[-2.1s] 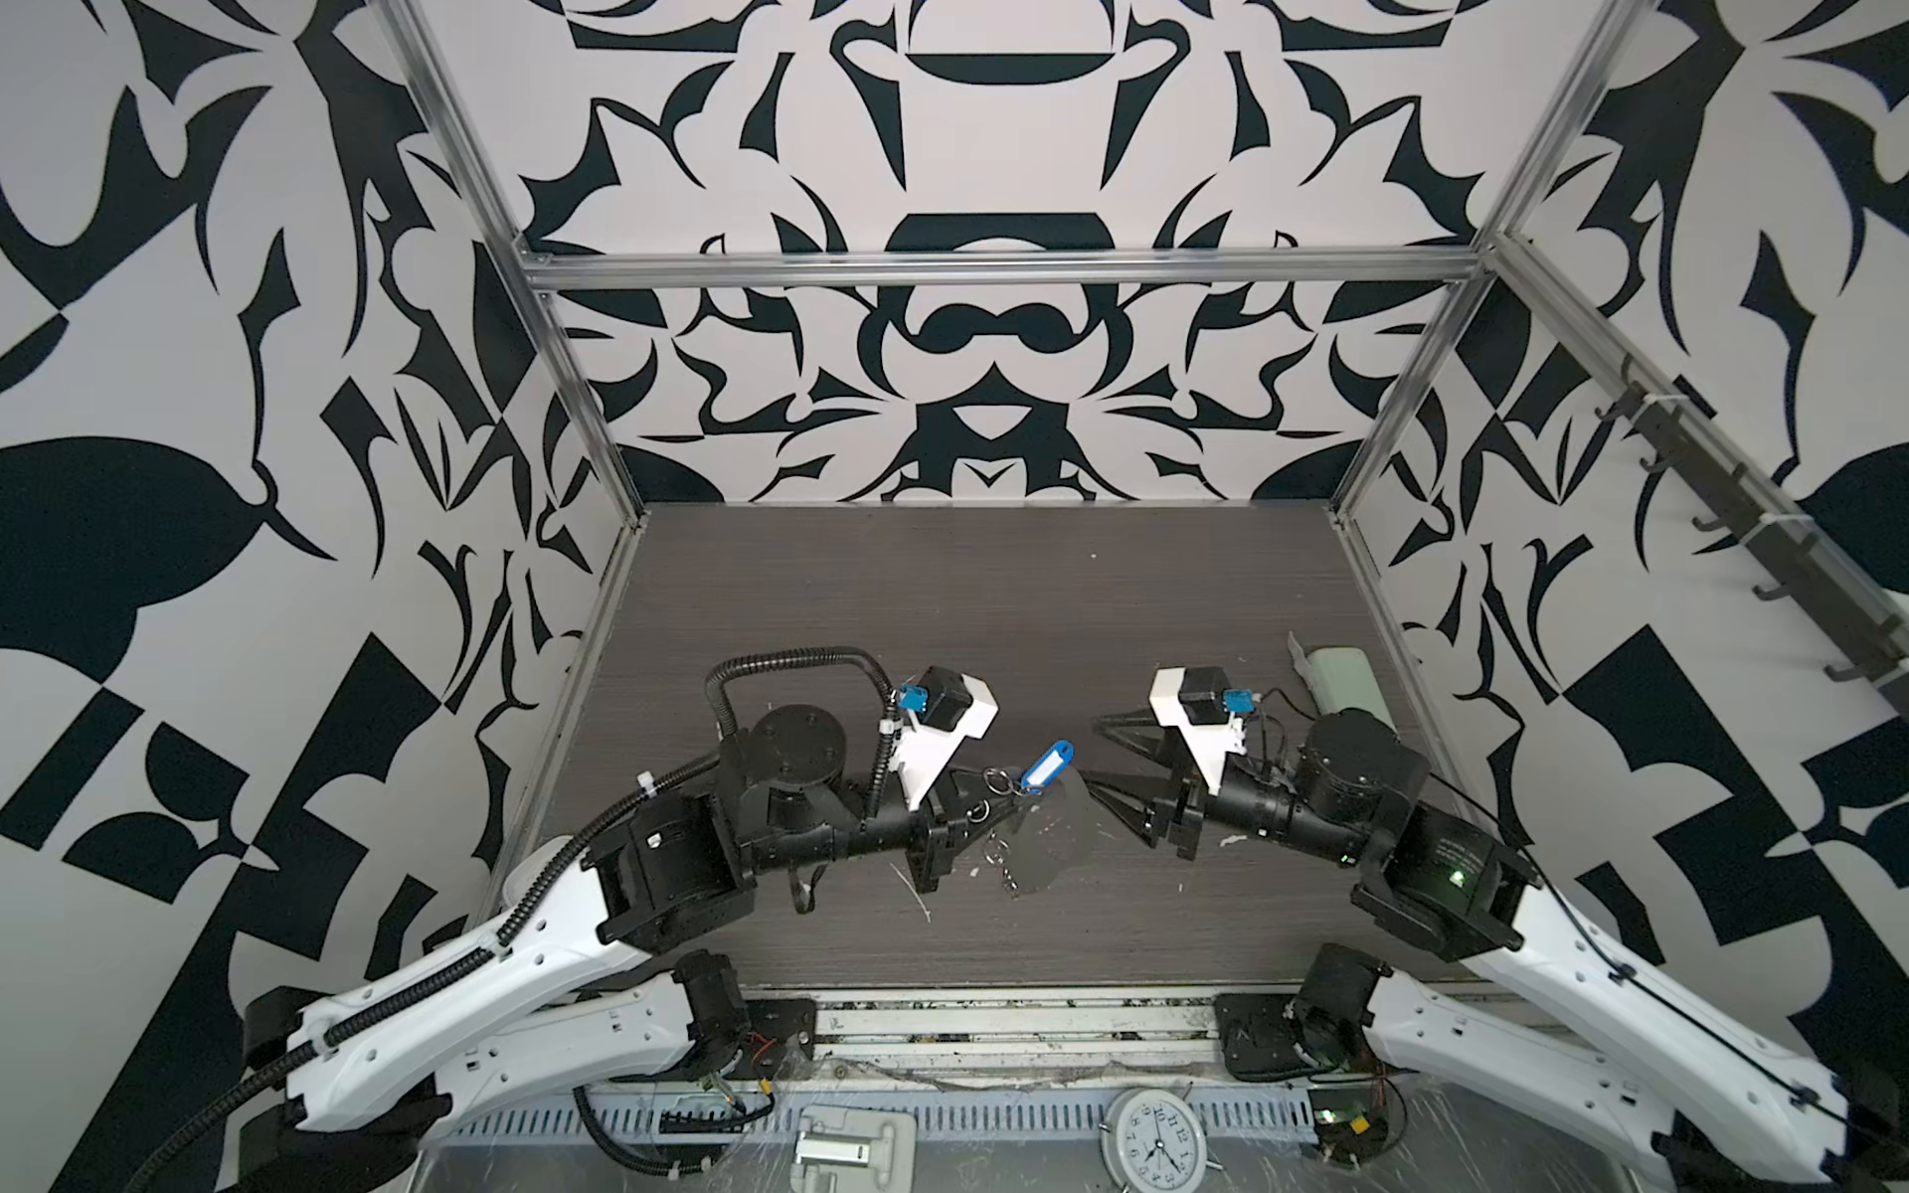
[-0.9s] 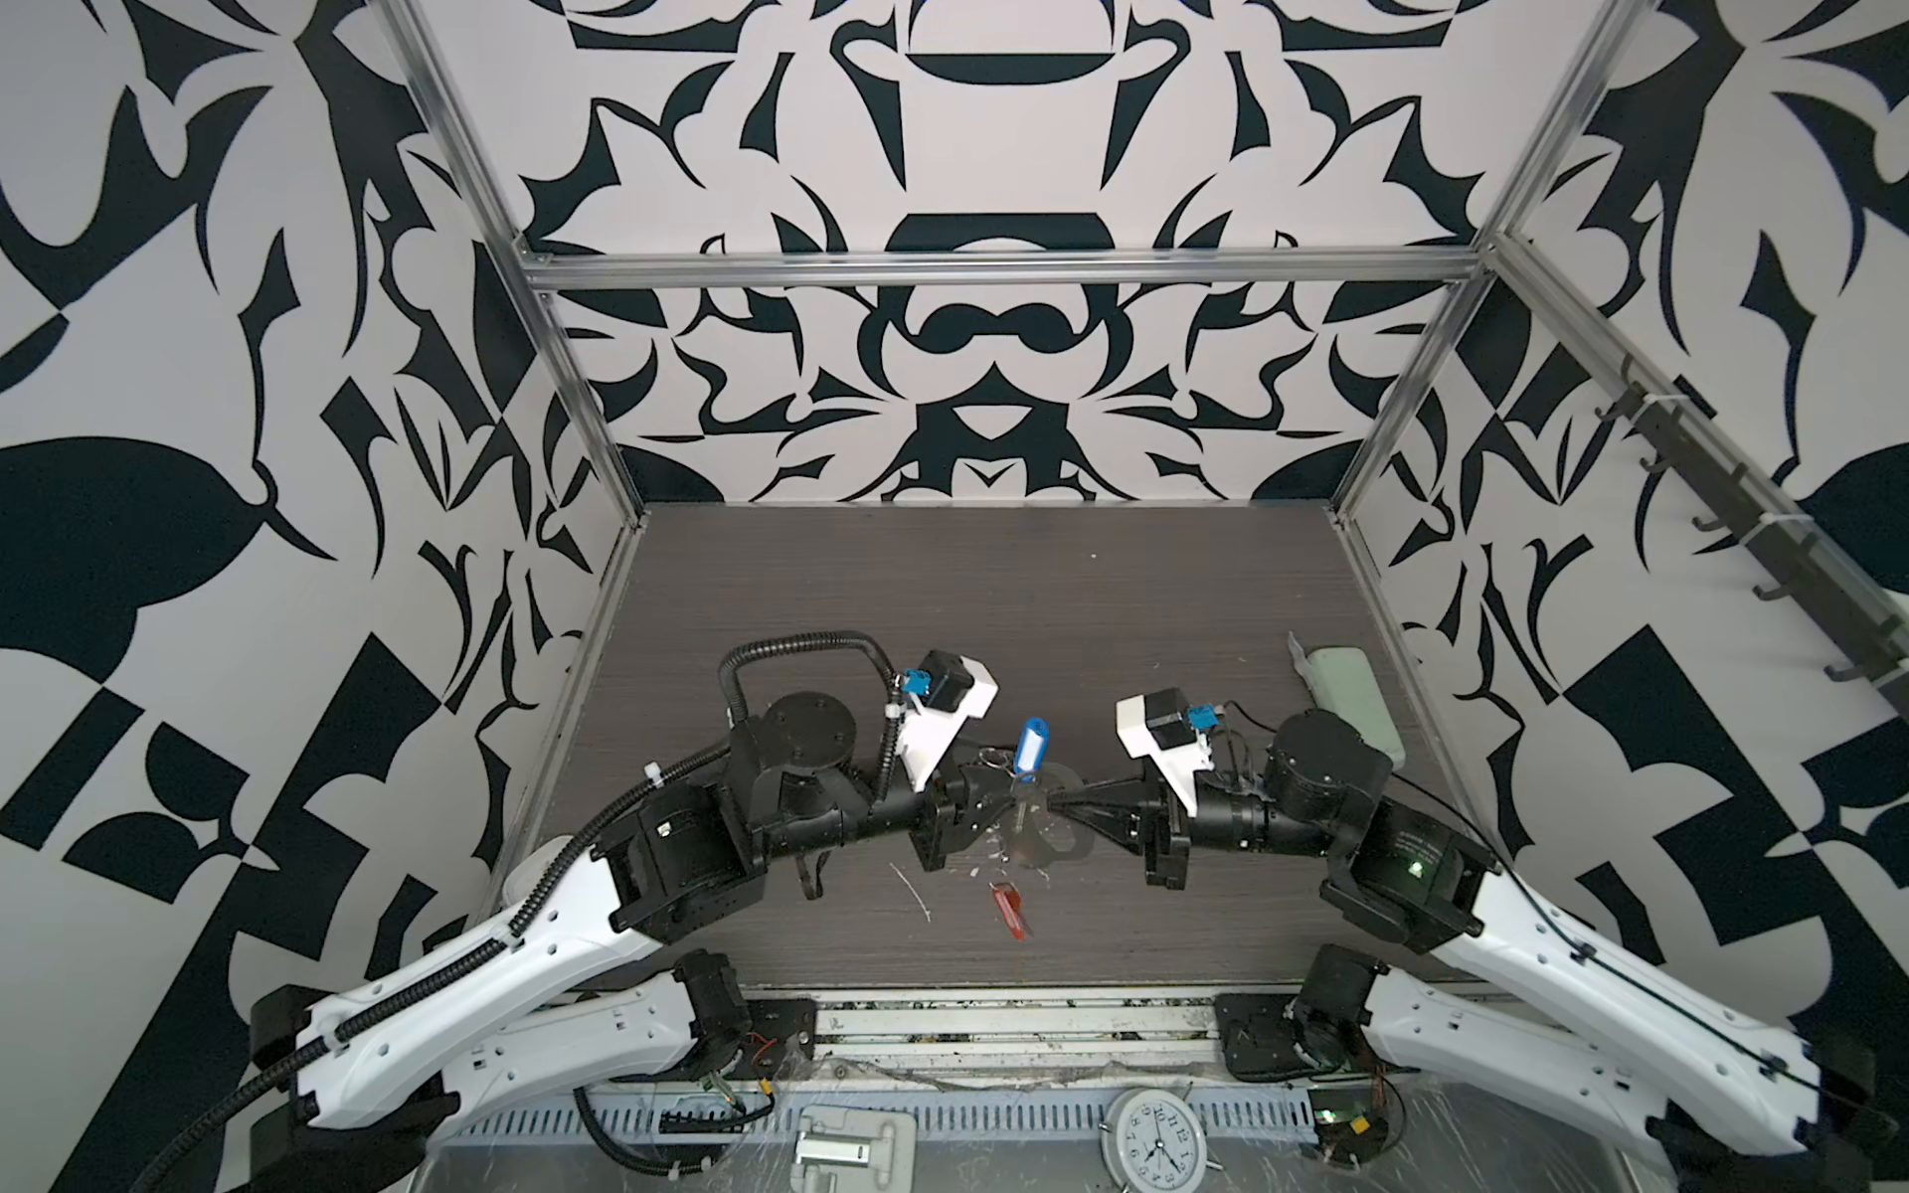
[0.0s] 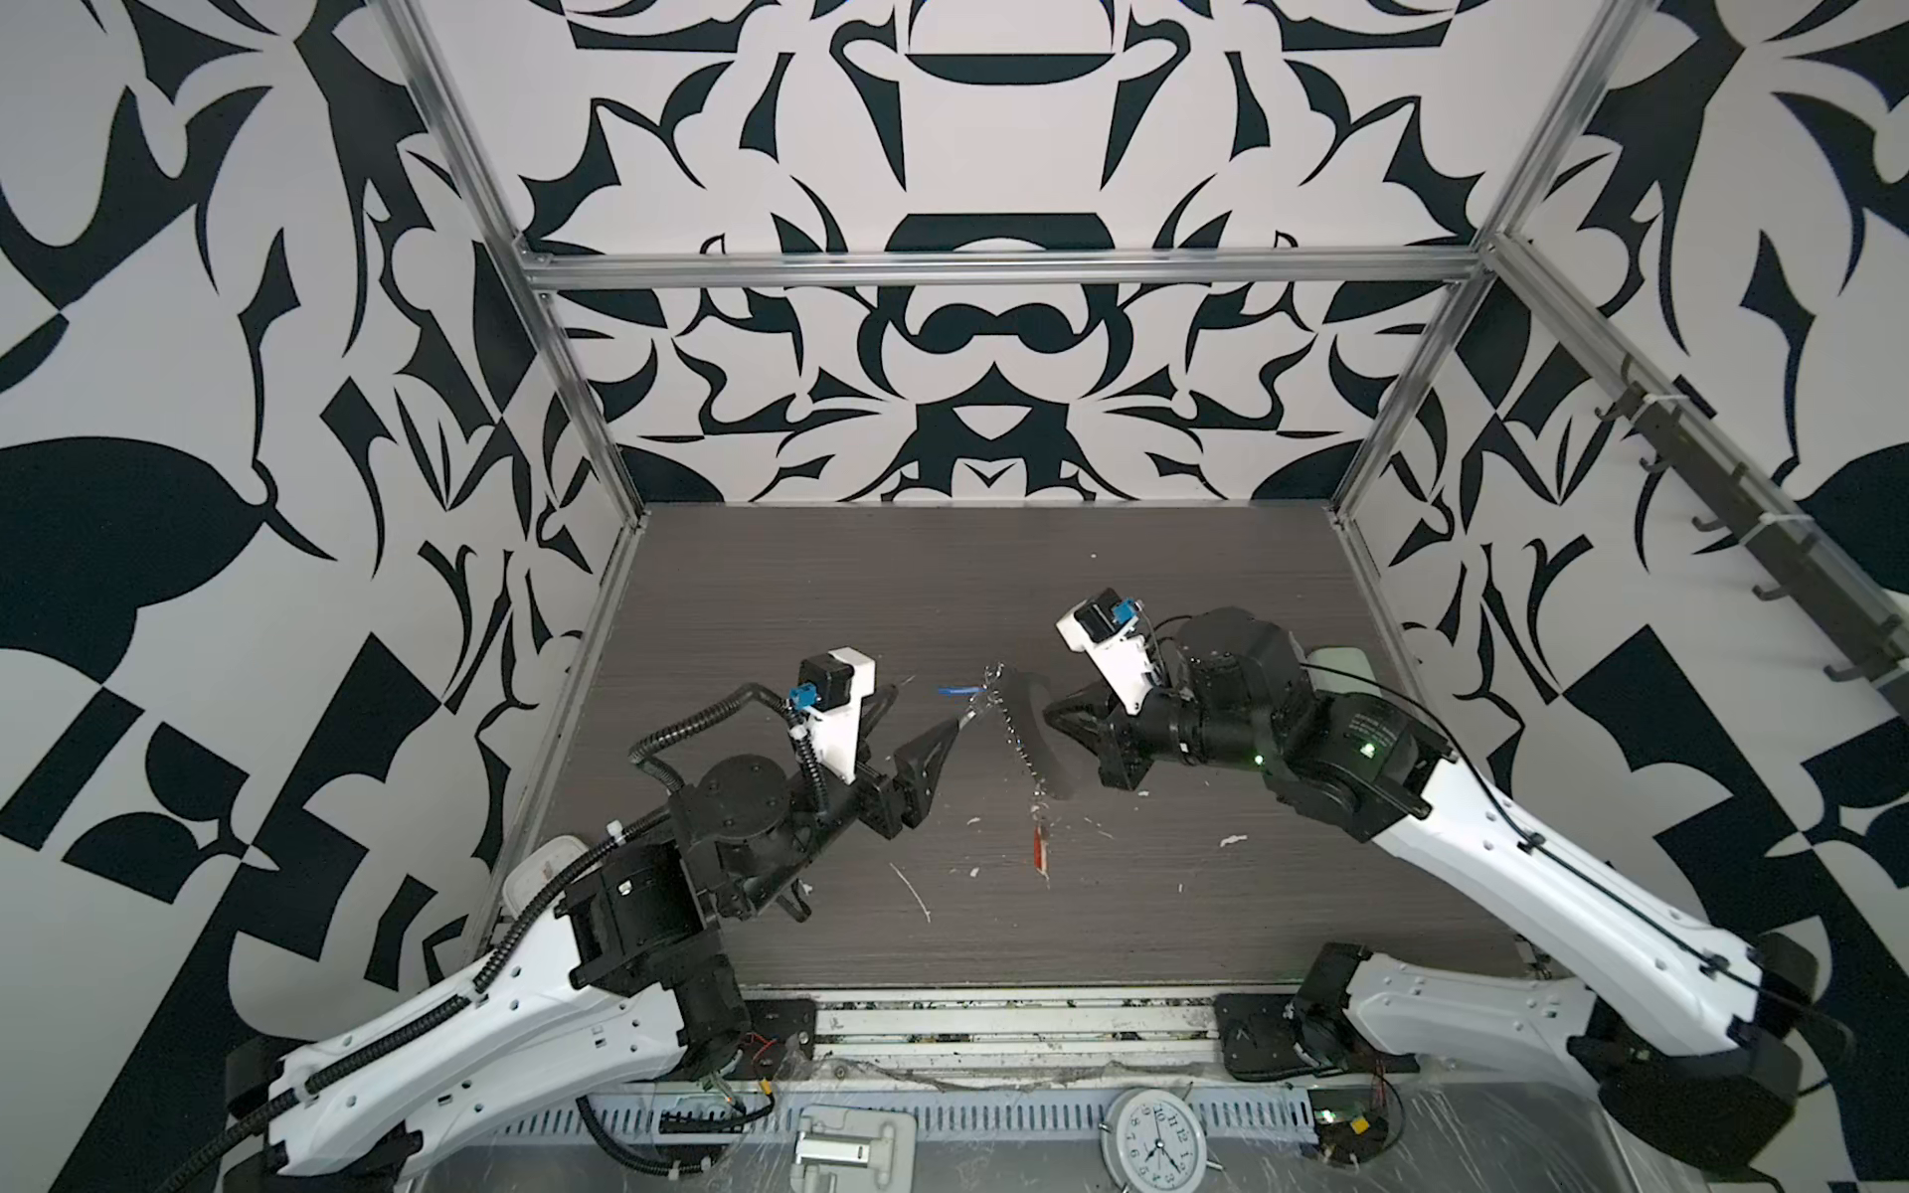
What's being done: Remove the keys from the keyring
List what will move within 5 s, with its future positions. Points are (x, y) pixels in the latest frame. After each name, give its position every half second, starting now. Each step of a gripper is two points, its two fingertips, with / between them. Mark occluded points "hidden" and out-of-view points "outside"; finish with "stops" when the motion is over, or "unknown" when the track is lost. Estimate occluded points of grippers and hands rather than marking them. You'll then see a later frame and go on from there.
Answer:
metal key holder plate with rings: (1026, 737) (1041, 767) (1047, 799) (1046, 805) (1042, 803) (1015, 735) (981, 679) (967, 663) stops
key with blue tag: (963, 692) (981, 734) hidden hidden hidden (940, 722) hidden hidden (913, 695) stops
key with red tag: (1041, 850) (1065, 868) (1068, 880) (1053, 898) hidden (1008, 829) (994, 804) (994, 775) (1005, 752) stops
robot's left gripper: (897, 690)/(956, 722) (922, 702)/(969, 742) (943, 704)/(986, 753) (981, 711)/(1002, 741) (1007, 741)/(1011, 749) (978, 693)/(982, 696) (927, 643)/(932, 644) stops
robot's right gripper: (1046, 715)/(1047, 715) (1051, 742)/(1052, 741) (1054, 773)/(1054, 772) (1051, 785)/(1052, 785) (1049, 779)/(1049, 779) (1065, 765)/(1073, 738) (1050, 747)/(1058, 728) (1006, 764)/(1018, 745) (1000, 756)/(1013, 739) (1001, 746)/(1007, 738) (1005, 740)/(1005, 739)

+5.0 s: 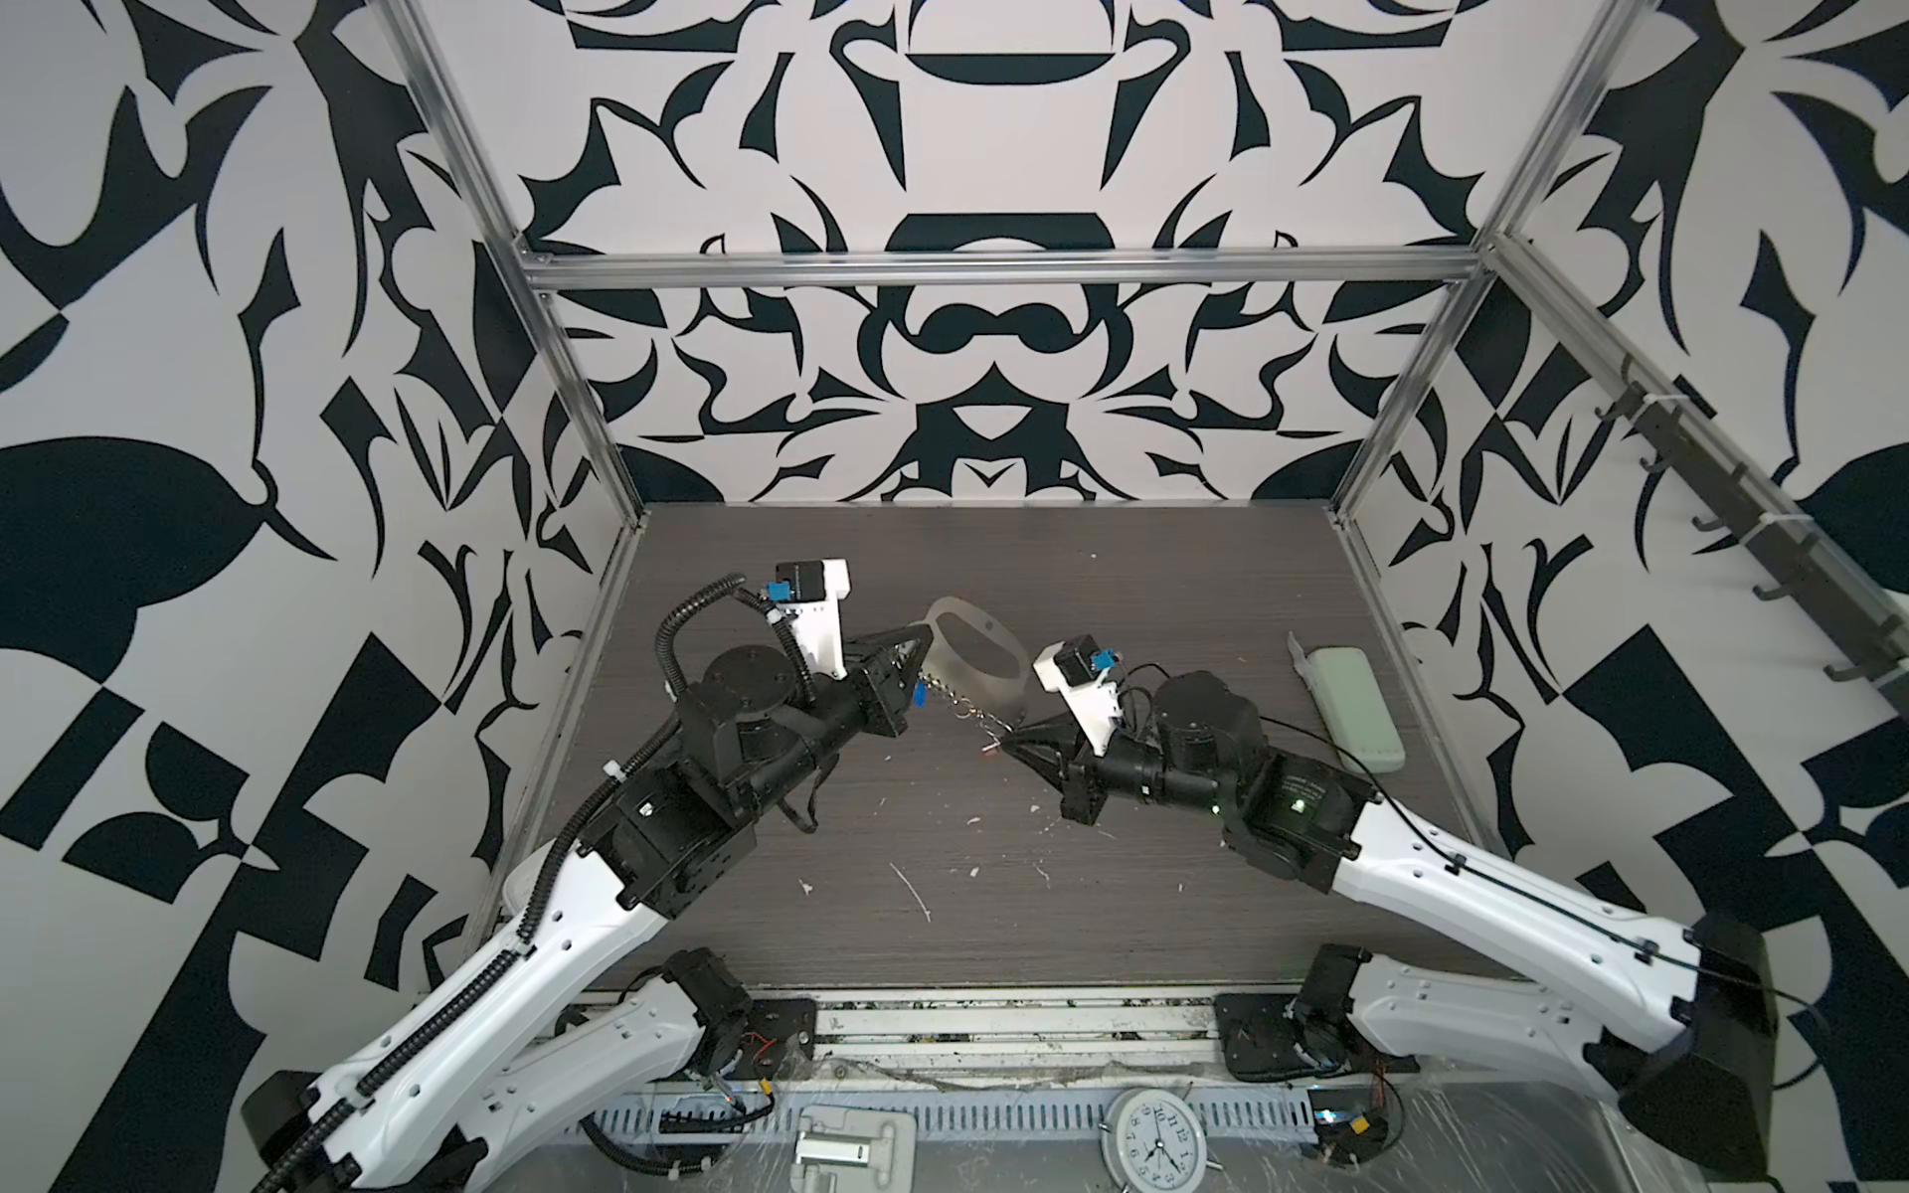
metal key holder plate with rings: (972, 659) (972, 674) (1011, 761) (999, 805) (1044, 805) (1008, 784) (993, 781) (993, 758) stops
key with blue tag: (919, 695) hidden (1005, 775) (1026, 892) (1068, 910) (999, 790) (990, 832) (993, 853) (984, 847) (984, 817) (987, 850)
key with red tag: (996, 746) (1020, 767) (1026, 781) (1053, 769) (1011, 778) (1038, 781) (1017, 767) (1008, 728) stops
robot's left gripper: (926, 632)/(930, 632) (906, 632)/(925, 632) (886, 662)/(923, 671) (999, 721)/(1016, 747) (1010, 731)/(1021, 751) (1023, 740)/(1025, 744) (1000, 725)/(1000, 725) (983, 694)/(983, 694) stops
robot's right gripper: (1005, 740)/(1005, 739) (1031, 735)/(1031, 734) (1040, 749)/(1040, 749) (1046, 749)/(1046, 749) (1033, 756)/(1033, 755) (1029, 753)/(1029, 752) (1049, 754)/(1052, 723) (1057, 705)/(1063, 678) (1003, 713)/(1002, 688) stops

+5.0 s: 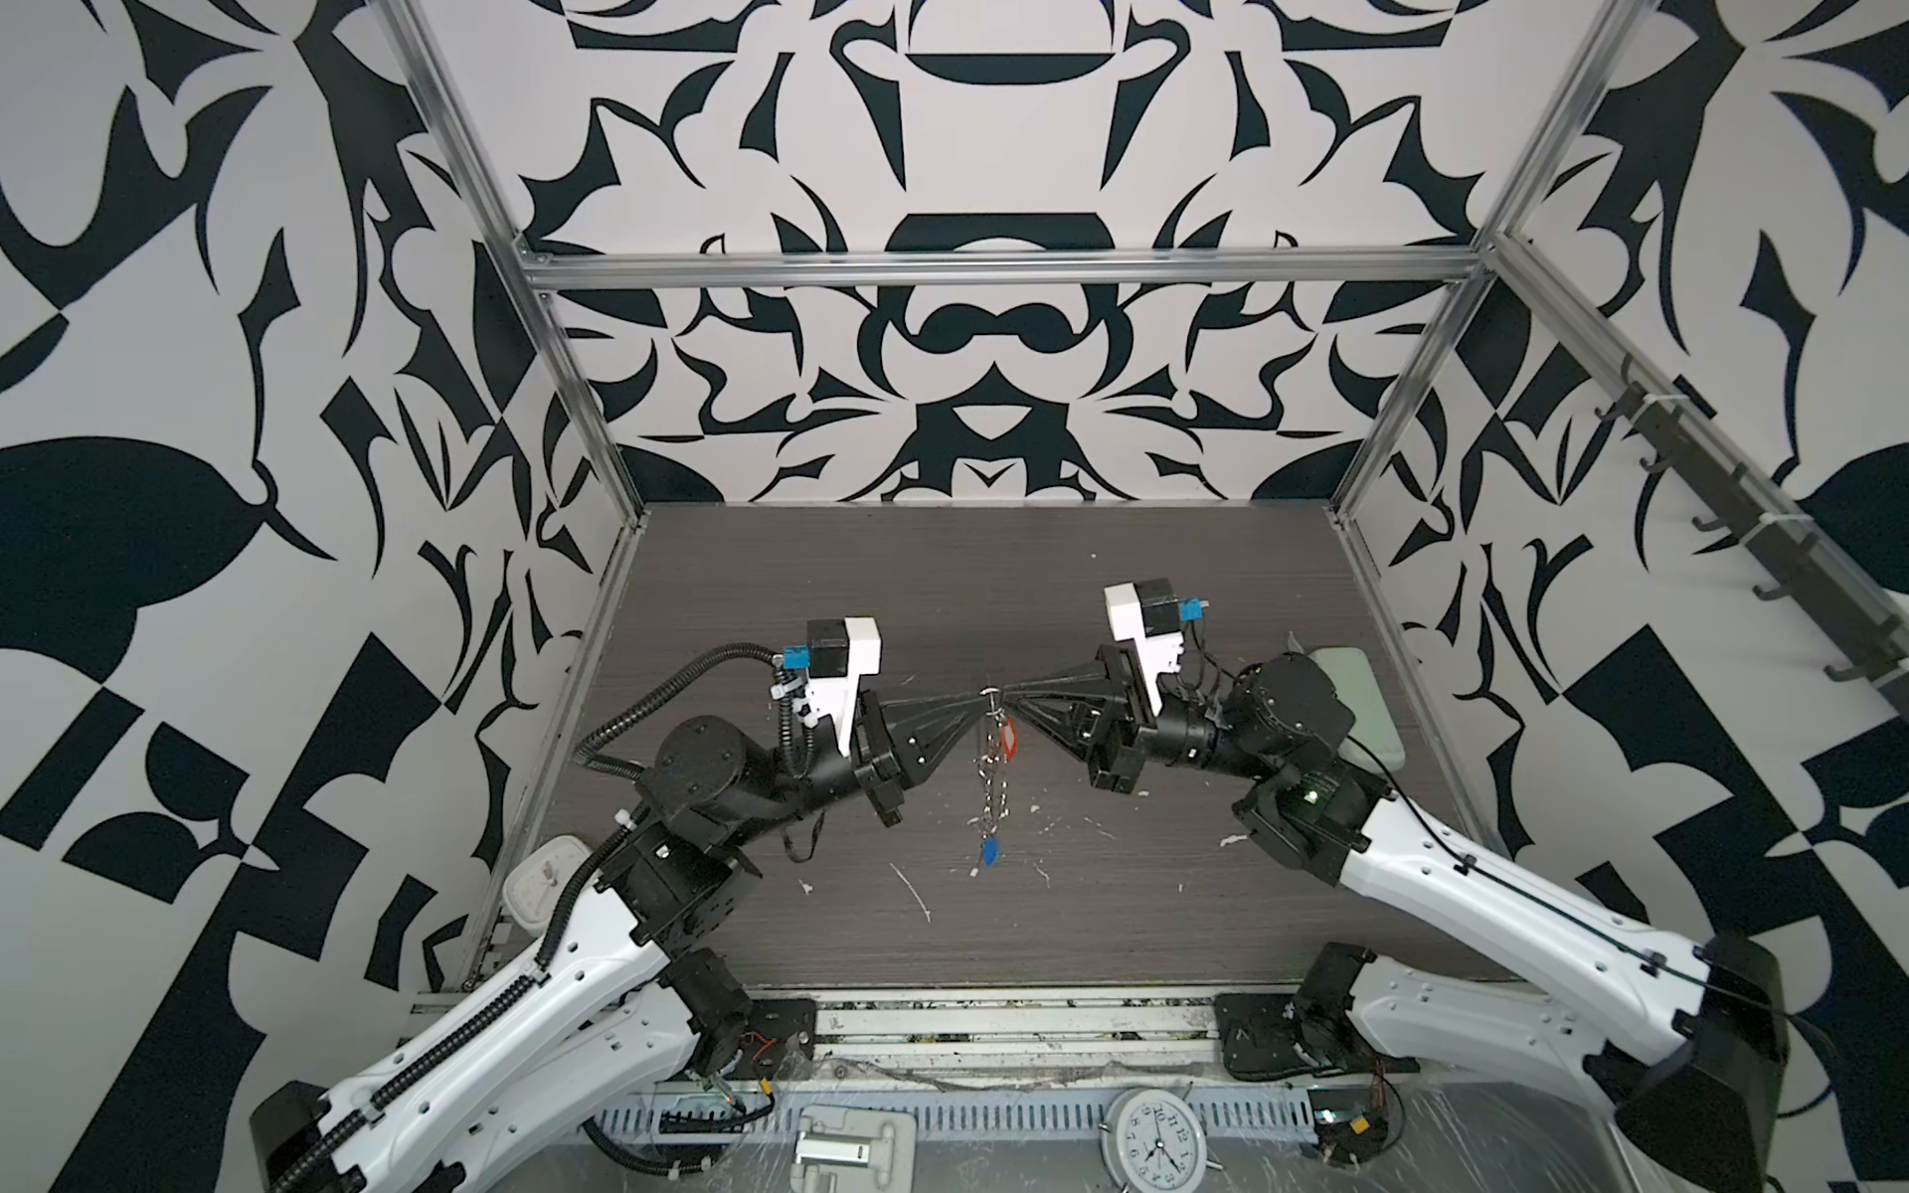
metal key holder plate with rings: (993, 764) (1021, 798) (1031, 819) (1034, 827) (1027, 818) (1011, 794) (997, 762) stops
key with blue tag: (987, 850) (1015, 882) (1025, 904) (1030, 903) (1015, 891) (993, 881) (986, 840) (996, 830) (987, 832) (1000, 842) (994, 850)
key with red tag: (1005, 737) (1040, 784) (1052, 805) (1051, 813) (1046, 807) (1032, 787) (1014, 754) stops
robot's left gripper: (987, 702)/(987, 702) (981, 711)/(991, 736) (1022, 759)/(1026, 772) (1021, 764)/(1027, 778) (1030, 772)/(1030, 773) (1004, 747)/(1004, 747) (993, 715)/(993, 715) (992, 706)/(992, 706) stops
robot's right gripper: (1002, 698)/(1002, 698) (1036, 729)/(1036, 728) (1044, 769)/(1044, 768) (1046, 771)/(1046, 770) (1039, 768)/(1039, 767) (1059, 761)/(1063, 724) (1025, 708)/(1032, 682) (1012, 695)/(1015, 674) (1005, 700)/(1005, 685) (1001, 699)/(1001, 696) (1004, 708)/(1005, 708)

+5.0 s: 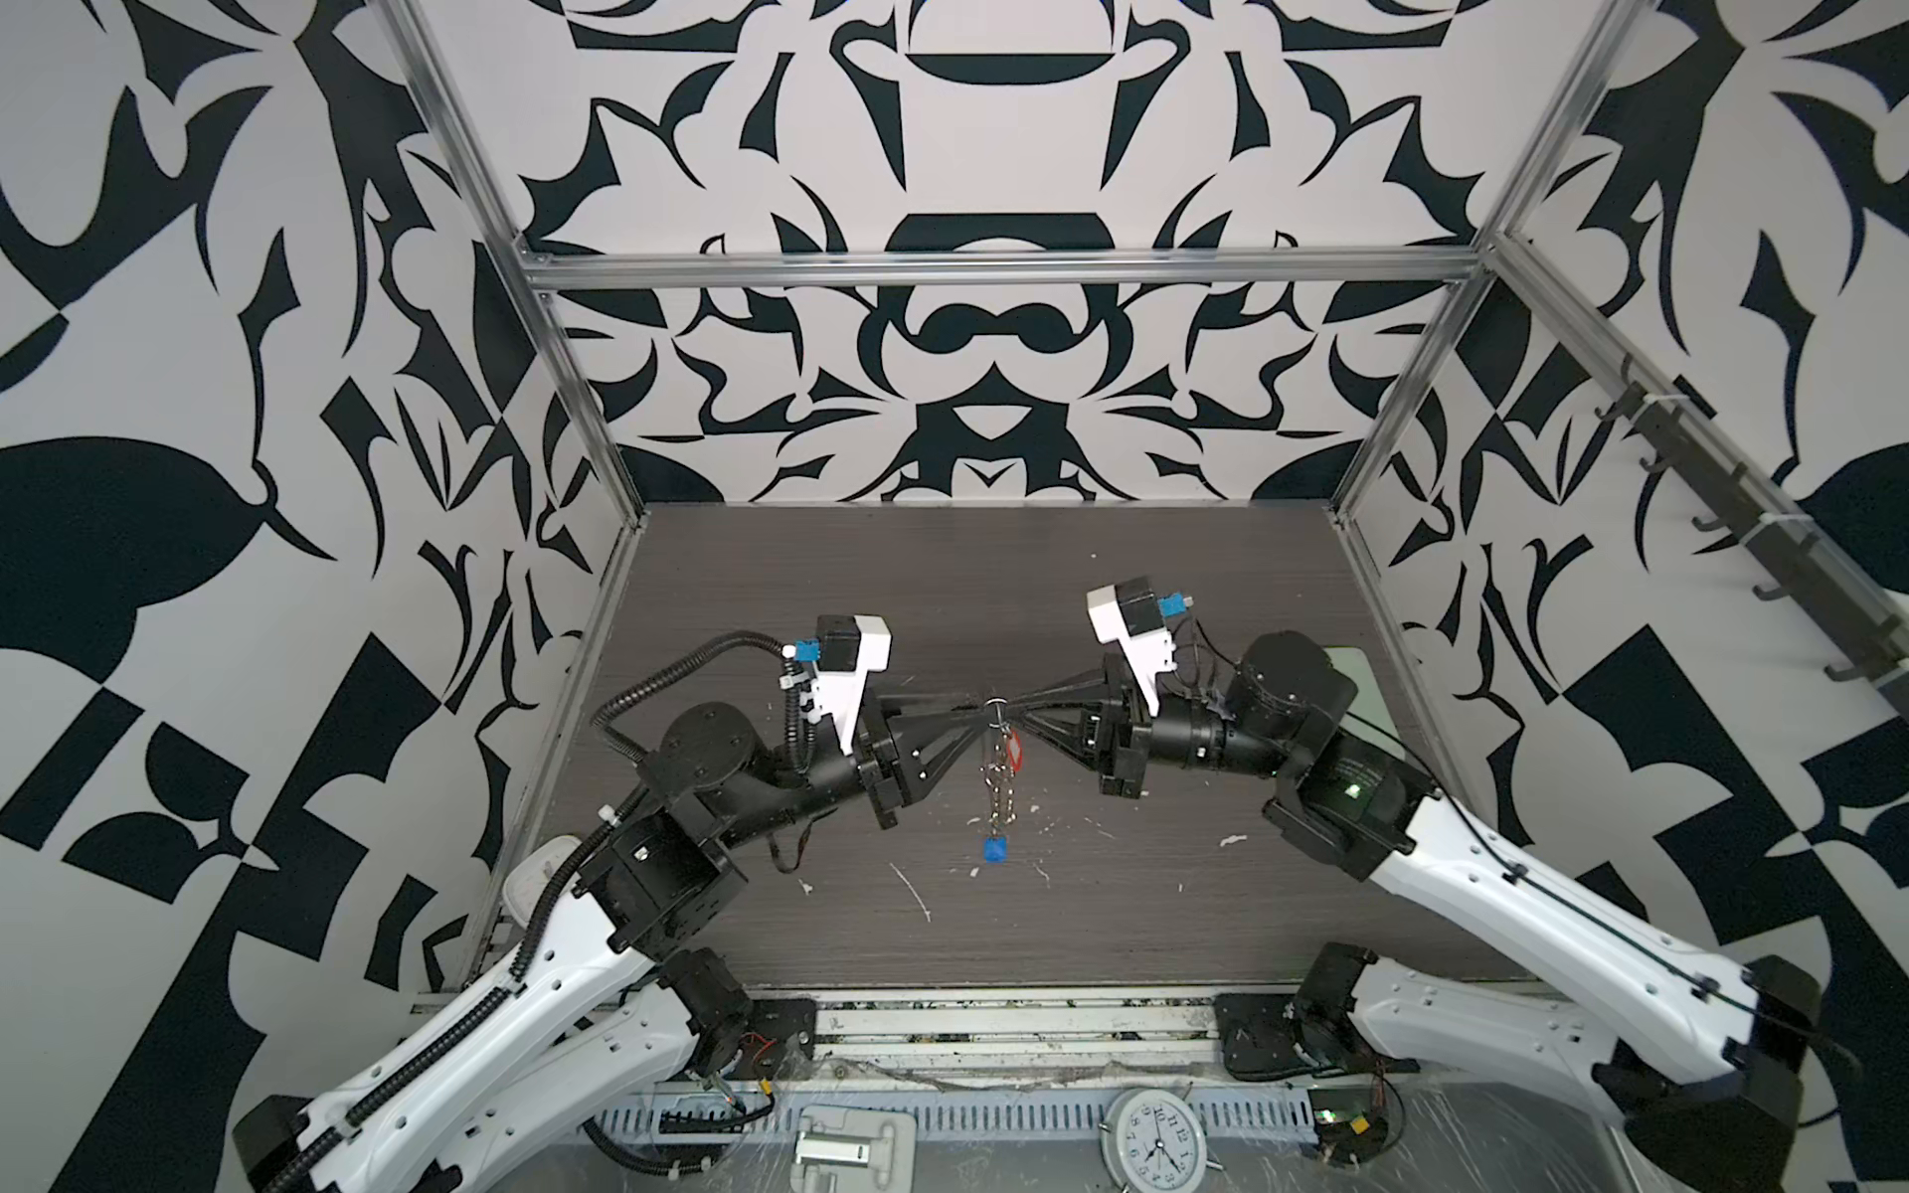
metal key holder plate with rings: (999, 767) (1035, 795) (1041, 823) (1035, 826) (1031, 824) (1028, 815) (1010, 774) (1002, 747) stops
key with blue tag: (993, 850) (1045, 875) (1055, 886) (1038, 889) (1034, 893) (1031, 888) (1007, 835) stops
key with red tag: (1011, 752) (1054, 777) (1062, 800) (1059, 811) (1053, 807) (1046, 801) (1021, 764) (1008, 731) stops
robot's left gripper: (977, 701)/(987, 718) (995, 719)/(1007, 741) (1016, 763)/(1025, 780) (1024, 774)/(1027, 784) (1025, 775)/(1027, 780) (1021, 771)/(1021, 771) (988, 719)/(988, 719) (985, 701)/(985, 701) stops
robot's right gripper: (1006, 710)/(1006, 709) (1036, 744)/(1036, 743) (1040, 767)/(1040, 766) (1043, 778)/(1043, 777) (1039, 776)/(1039, 775) (1032, 769)/(1032, 768) (1036, 786)/(1047, 743) (1016, 768)/(1041, 714) (999, 761)/(1023, 712) (997, 759)/(1011, 731) (1005, 749)/(1007, 745)

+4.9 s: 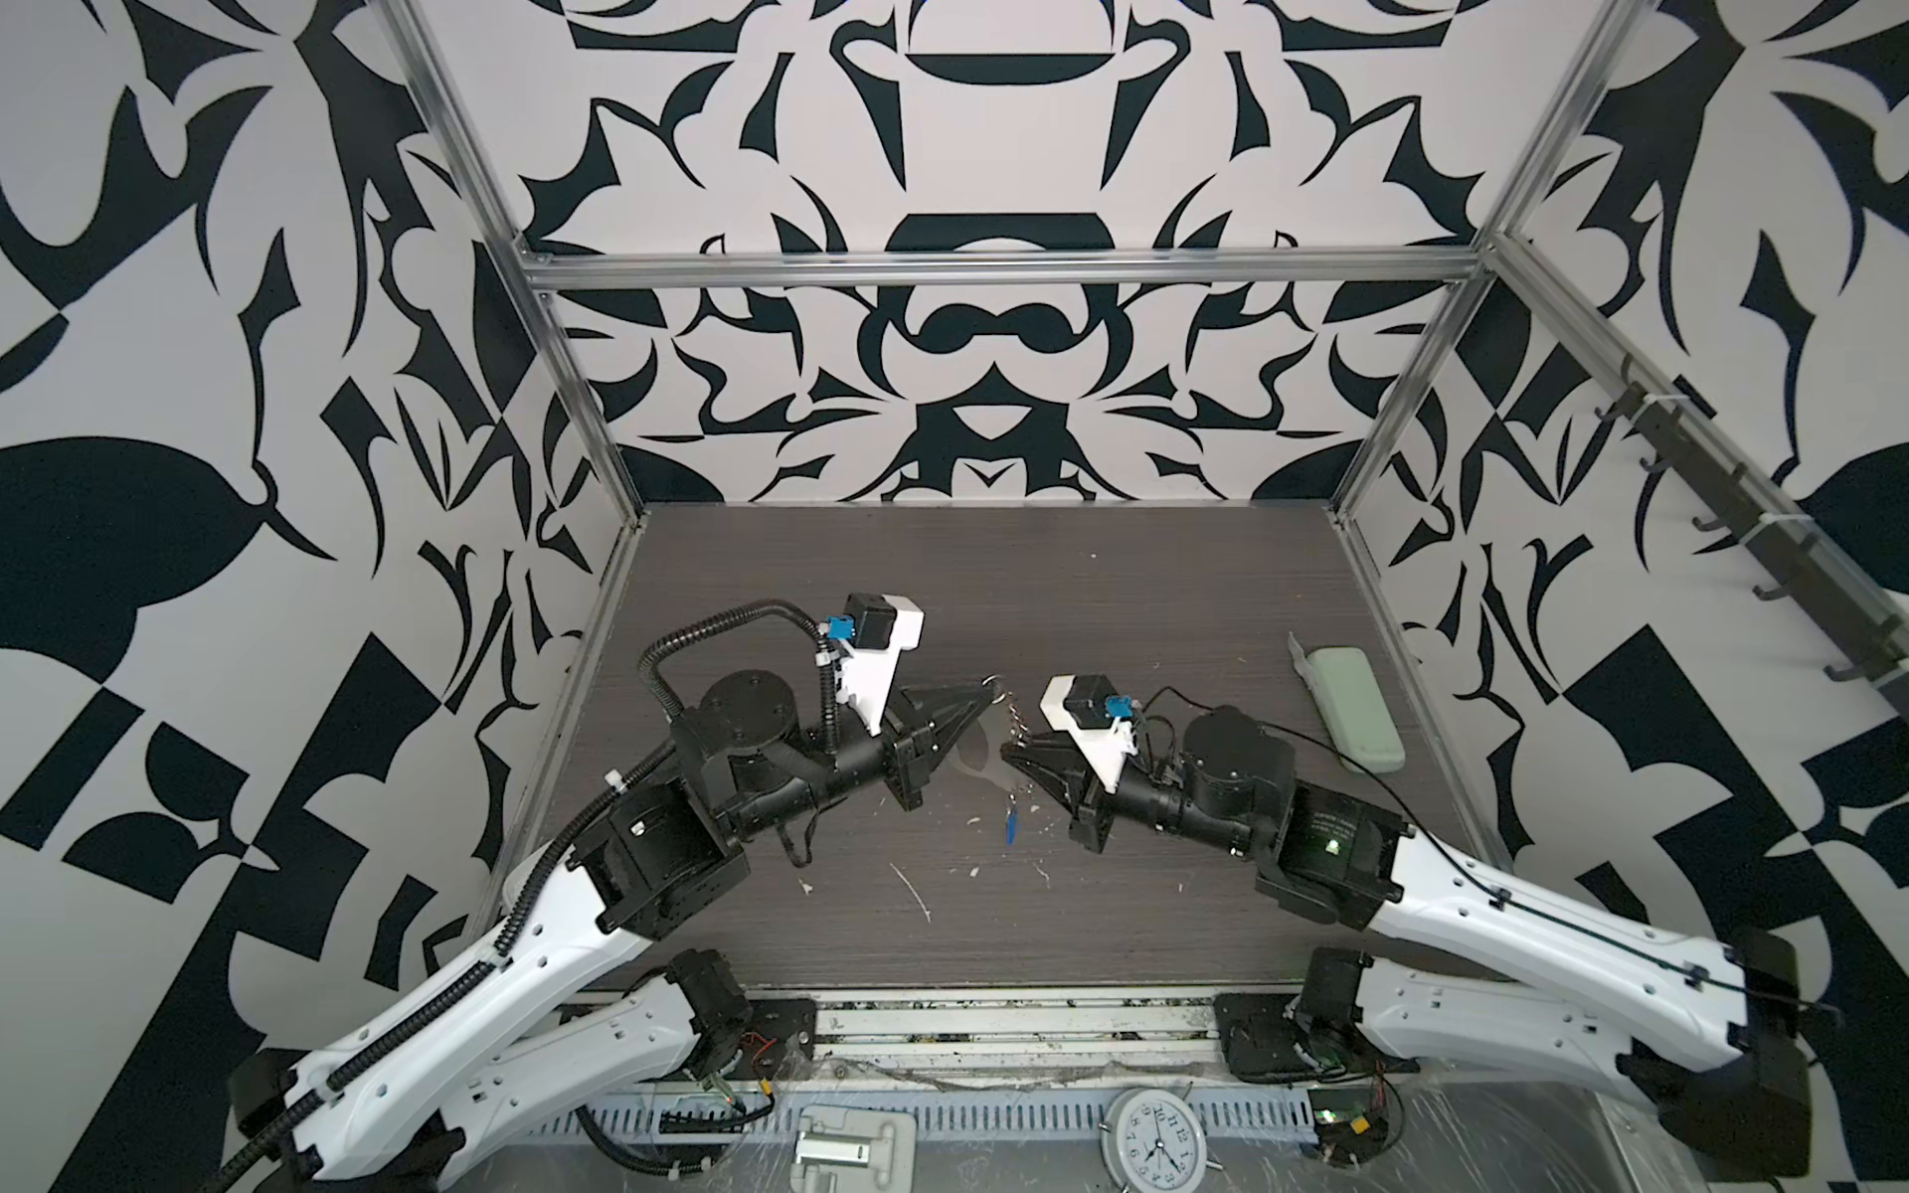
metal key holder plate with rings: (987, 743) (1003, 734) (1015, 728) (1004, 740) (996, 756) (999, 786) (998, 801) (997, 800) (1004, 804) (1013, 811) (1022, 825)
key with blue tag: (1011, 826) (1027, 808) (1040, 793) (1031, 808) (1009, 823) (983, 849) (981, 868) (994, 868) (1000, 874) (1005, 882) (1019, 894)
key with red tag: (1014, 725) (1016, 712) (1016, 699) (1006, 701) (999, 723) (1007, 758) (1011, 774) (1011, 775) (1020, 781) (1031, 787) (1043, 810)
robot's left gripper: (991, 693)/(991, 693) (988, 685)/(988, 685) (991, 671)/(991, 671) (981, 676)/(981, 676) (981, 696)/(981, 696) (990, 734)/(990, 734) (998, 749)/(998, 749) (995, 748)/(995, 748) (988, 737)/(999, 757) (1004, 757)/(1013, 777) (1001, 764)/(1008, 779)
robot's right gripper: (1005, 749)/(1007, 745) (1009, 747)/(1011, 743) (1017, 732)/(1020, 728) (1011, 738)/(1014, 734) (1006, 784)/(1028, 740) (1044, 770)/(1061, 731) (1025, 741)/(1027, 707) (1010, 743)/(1009, 727) (1011, 738)/(1011, 737) (1027, 751)/(1027, 750) (1038, 775)/(1038, 774)

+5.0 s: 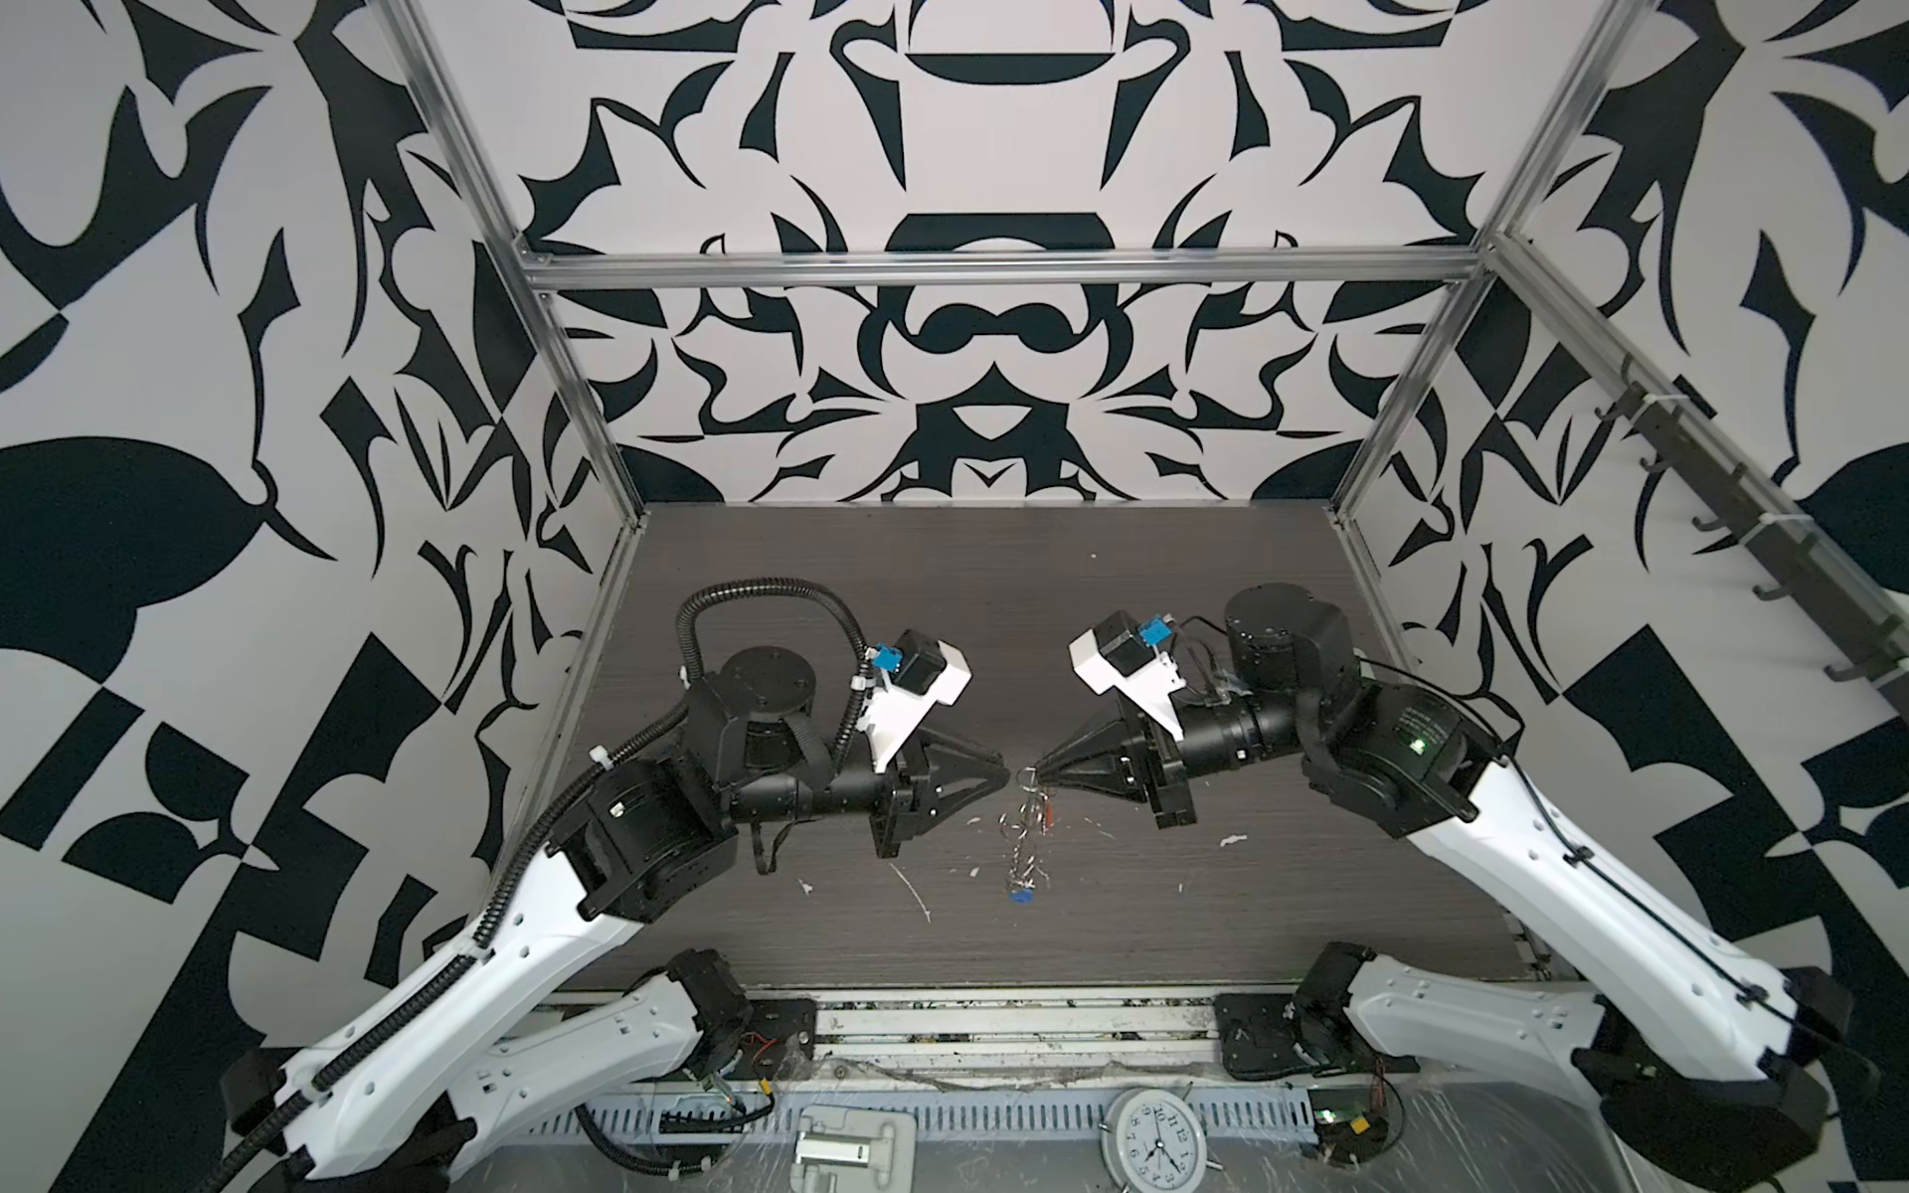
metal key holder plate with rings: (1023, 826) (1020, 829) (1020, 826) (1013, 794) (1009, 769) (996, 764) (989, 764) (991, 765) (994, 770) (988, 778) (983, 786)
key with blue tag: (1020, 895) (1002, 907) (1011, 922) (1017, 875) (1017, 849) (991, 842) (987, 846) (991, 856) (969, 859) (974, 867) (980, 875)
key with red tag: (1044, 811) (1041, 814) (1038, 811) (1030, 783) (1019, 747) (1010, 740) (1006, 737) (1008, 736) (1010, 744) (1008, 754) (1006, 764)
robot's left gripper: (1000, 762)/(1007, 778) (1014, 786)/(1017, 797) (1017, 779)/(1017, 779) (997, 735)/(997, 735) (989, 704)/(989, 704) (990, 710)/(990, 710) (990, 706)/(990, 706) (990, 706)/(990, 706) (985, 720)/(985, 720) stops
robot's right gripper: (1038, 776)/(1038, 775) (1032, 779)/(1032, 778) (1032, 775)/(1032, 774) (1051, 761)/(1053, 721) (1028, 725)/(1038, 686) (1015, 724)/(1021, 690) (1015, 718)/(1015, 716) (1001, 728)/(1001, 727) (1034, 741)/(1036, 699) (1001, 725)/(998, 700) (1000, 714)/(1000, 713)

